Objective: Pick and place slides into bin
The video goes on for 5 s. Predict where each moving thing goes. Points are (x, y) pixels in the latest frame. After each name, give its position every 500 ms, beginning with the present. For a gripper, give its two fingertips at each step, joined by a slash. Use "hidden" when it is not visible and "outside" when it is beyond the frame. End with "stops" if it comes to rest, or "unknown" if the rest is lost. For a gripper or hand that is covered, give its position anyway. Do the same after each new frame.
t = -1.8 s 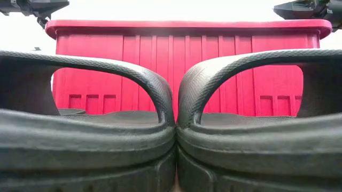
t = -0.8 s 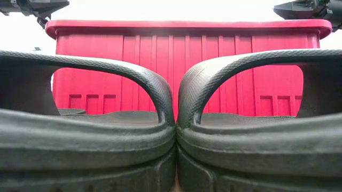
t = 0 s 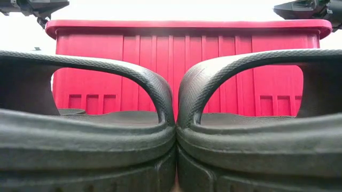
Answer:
robot's right gripper: (275, 9)/(275, 9) (275, 9)/(275, 9) (275, 9)/(275, 9) (274, 8)/(274, 8) outside outside outside outside outside outside outside

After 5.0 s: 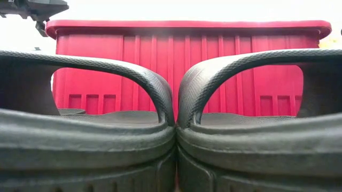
black slide sandal: hidden hidden hidden hidden hidden hidden hidden (252, 5) (245, 11) (239, 17) hidden
robot's left gripper: outside outside outside outside outside outside outside outside outside outside (77, 1)/outside
robot's right gripper: outside outside outside outside outside outside outside outside (244, 9)/(244, 9) (241, 42)/(241, 42) (249, 59)/(249, 59)

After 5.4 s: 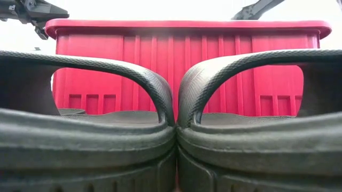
robot's right gripper: (249, 73)/(249, 73) (246, 92)/(245, 92) (242, 95)/(241, 96) (245, 96)/(242, 99) (244, 98)/(241, 101) (245, 99)/(241, 101) (239, 80)/(235, 81) (241, 1)/(240, 1) outside outside outside

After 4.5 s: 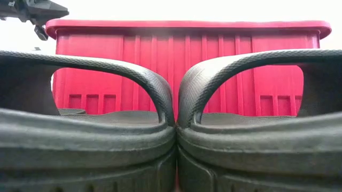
robot's left gripper: outside (77, 2)/(76, 0) (78, 5)/(77, 3) (79, 7)/(78, 5) (79, 7)/(78, 5) (78, 12)/(78, 10) (78, 12)/(78, 11) (78, 12)/(78, 11) (78, 15)/(77, 13) (77, 17)/(77, 15) (78, 14)/(77, 13)

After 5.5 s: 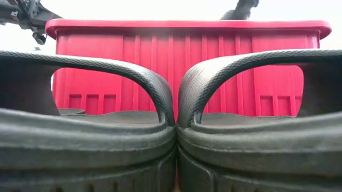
robot's right gripper: (234, 15)/(234, 15) (226, 50)/(226, 50) (217, 66)/(217, 66) (218, 81)/(218, 81) (221, 91)/(221, 91) (219, 94)/(219, 94) (219, 98)/(216, 102) (208, 81)/(205, 85) (200, 57)/(198, 60) (209, 77)/(205, 82) (208, 91)/(205, 97)

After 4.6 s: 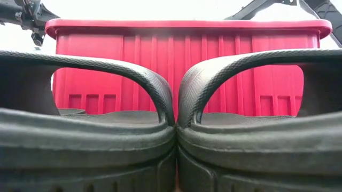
red plastic bin: (188, 75) (188, 75) (188, 75) (188, 75) (188, 75) (188, 75) (188, 75) (188, 75) (189, 75) (193, 74) (198, 74)
robot's right gripper: (207, 78)/(203, 84) (209, 91)/(206, 98) (214, 94)/(214, 95) (222, 93)/(222, 93) (222, 94)/(222, 94) (220, 95)/(219, 98) (221, 95)/(219, 99) (214, 77)/(212, 82) (188, 84)/(187, 85) (194, 103)/(194, 103) (207, 109)/(207, 109)

